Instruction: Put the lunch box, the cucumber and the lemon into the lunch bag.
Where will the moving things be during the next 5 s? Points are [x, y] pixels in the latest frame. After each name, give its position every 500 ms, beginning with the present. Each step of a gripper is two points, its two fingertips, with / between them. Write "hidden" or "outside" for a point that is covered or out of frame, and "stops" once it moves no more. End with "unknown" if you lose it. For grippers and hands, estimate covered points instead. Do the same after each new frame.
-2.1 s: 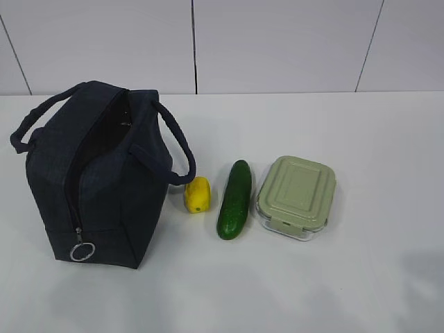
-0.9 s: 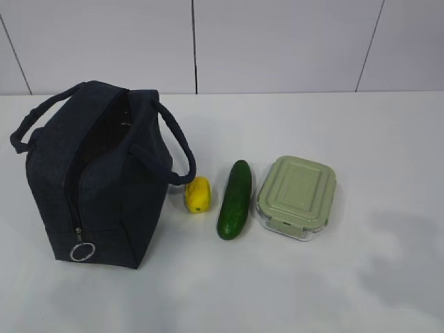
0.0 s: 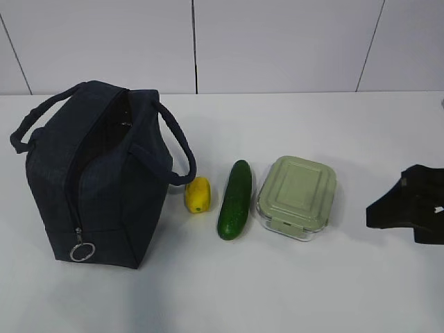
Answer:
robot's right gripper: [368, 224]/[410, 237] [353, 181]/[380, 206] [336, 175]/[350, 202] [326, 185]/[338, 208] [328, 190]/[339, 213] [326, 188]/[337, 213] [326, 186]/[336, 211] [326, 177]/[336, 201] [320, 184]/[329, 209] [311, 187]/[319, 213] [301, 189]/[309, 215]

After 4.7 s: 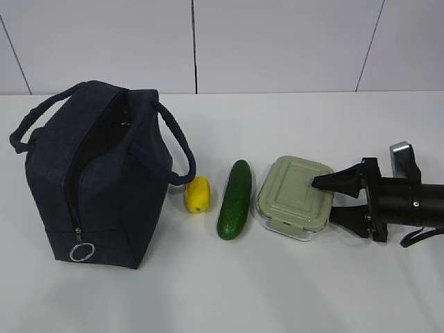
green-lidded lunch box: [296, 197] [284, 193] [284, 193] [283, 193] [281, 192] [281, 191] [280, 191] [279, 194] [278, 197] [277, 199] [276, 202]
robot's right gripper: [311, 186]/[319, 212] [296, 188]/[305, 212] [296, 186]/[305, 211] [297, 187]/[304, 209] [297, 190]/[304, 208] [298, 190]/[303, 206] [298, 190]/[303, 205] [297, 192]/[303, 208] [296, 195]/[302, 211] [296, 198]/[301, 213] [297, 196]/[302, 209]

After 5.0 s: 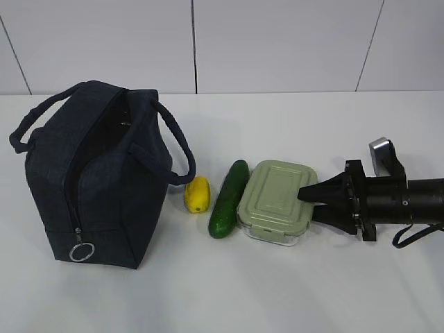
yellow lemon: [198, 194] [189, 190] [186, 189] stops
green cucumber: [228, 199] [217, 195] [212, 194] [212, 194] [212, 194] [212, 194] [210, 193] [209, 192] stops
green-lidded lunch box: [277, 202] [265, 198] [260, 196] [260, 196] [260, 196] [260, 196] [257, 196] [255, 196] stops
robot's right gripper: [297, 198]/[303, 212] [298, 190]/[302, 201] [296, 180]/[304, 203] [289, 175]/[298, 197] [289, 176]/[297, 199] [284, 182]/[295, 204] [274, 183]/[284, 206] [272, 184]/[283, 207] [268, 182]/[280, 205] [266, 186]/[278, 208] [259, 191]/[272, 212]

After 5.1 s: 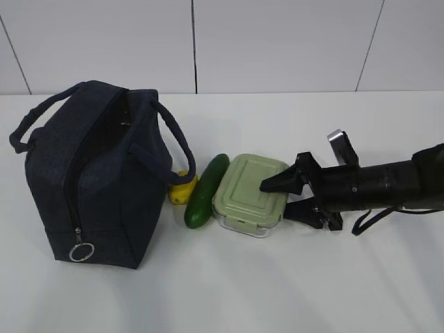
green-lidded lunch box: [252, 194] [249, 193] [247, 193] [245, 194] [244, 194] [243, 194] [242, 194] [240, 192] [238, 192] [238, 195] [238, 182]
robot's right gripper: [259, 190]/[272, 211] [260, 189]/[271, 208] [260, 189]/[270, 206] [259, 189]/[268, 205] [259, 189]/[268, 205] [258, 191]/[267, 207] [255, 192]/[264, 208] [254, 186]/[262, 203] [254, 189]/[261, 204] [253, 195]/[262, 210] [254, 179]/[262, 194]

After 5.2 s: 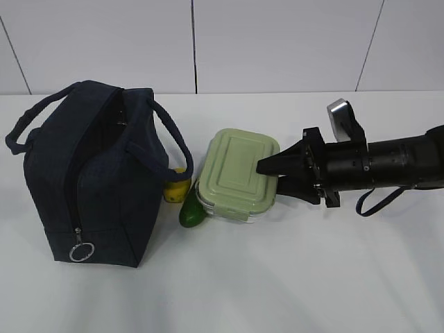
dark blue lunch bag: [96, 173] [96, 173] [96, 173] [96, 173] [94, 153] [106, 141] [115, 133] [124, 125] [133, 117] [127, 126] [120, 135]
green cucumber: [201, 190] [203, 191] [206, 191] [205, 191] [206, 191] [205, 191] [205, 191] [205, 191] [205, 191] [211, 191] [218, 190]
green-lidded lunch box: [238, 175] [239, 156] [230, 130] [213, 101] [191, 77] [166, 79] [164, 86] [161, 93] [158, 101] [137, 116] [130, 129]
robot's left gripper: outside outside [21, 120]/[46, 118] [61, 147]/[77, 146] [74, 114]/[75, 113] [92, 100]/[93, 100] [109, 90]/[110, 90] [129, 80]/[130, 79] [137, 64]/[137, 64] [141, 74]/[142, 74] [144, 84]/[145, 84]
robot's right gripper: [255, 170]/[263, 185] [257, 151]/[264, 167] [255, 118]/[261, 137] [230, 95]/[237, 115] [215, 69]/[222, 91] [189, 72]/[198, 94] [190, 111]/[200, 129] [174, 92]/[185, 111] [164, 95]/[178, 112] [140, 111]/[154, 127] [139, 128]/[152, 143]

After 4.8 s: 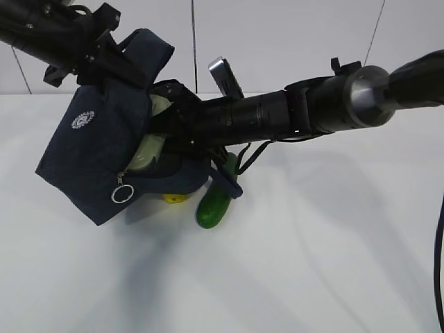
dark blue lunch bag: [120, 135] [121, 135] [118, 139] [115, 143] [102, 145] [82, 148] [73, 153] [74, 152] [74, 152] [74, 152] [83, 150]
yellow lemon: [176, 186] [176, 186] [196, 184] [215, 182] [214, 181] [191, 170] stops
green cucumber: [218, 191] [218, 190] [233, 194] [248, 198] [253, 199] [253, 199] [253, 199] [253, 199] [257, 200] [262, 202] [264, 198]
green-lidded lunch box: [130, 130] [129, 130] [129, 147] [128, 164] [121, 169] hidden hidden hidden hidden hidden hidden
robot's left gripper: [144, 85]/[145, 84] [145, 85]/[146, 85] [141, 89]/[141, 88] [119, 91]/[120, 91] [81, 93]/[82, 93] [50, 119]/[51, 119] [40, 126]/[40, 126] [44, 125]/[45, 125] [44, 126]/[45, 125] [44, 125]/[45, 125] [52, 123]/[52, 122]
robot's right gripper: [140, 128]/[153, 143] [138, 125]/[153, 143] [134, 121]/[149, 139] [136, 136]/[153, 150] [161, 144]/[182, 153] [222, 185]/[246, 187] [243, 186]/[272, 186] [230, 184]/[261, 186] [237, 184]/[267, 182] [237, 198]/[267, 197] [248, 205]/[268, 204]

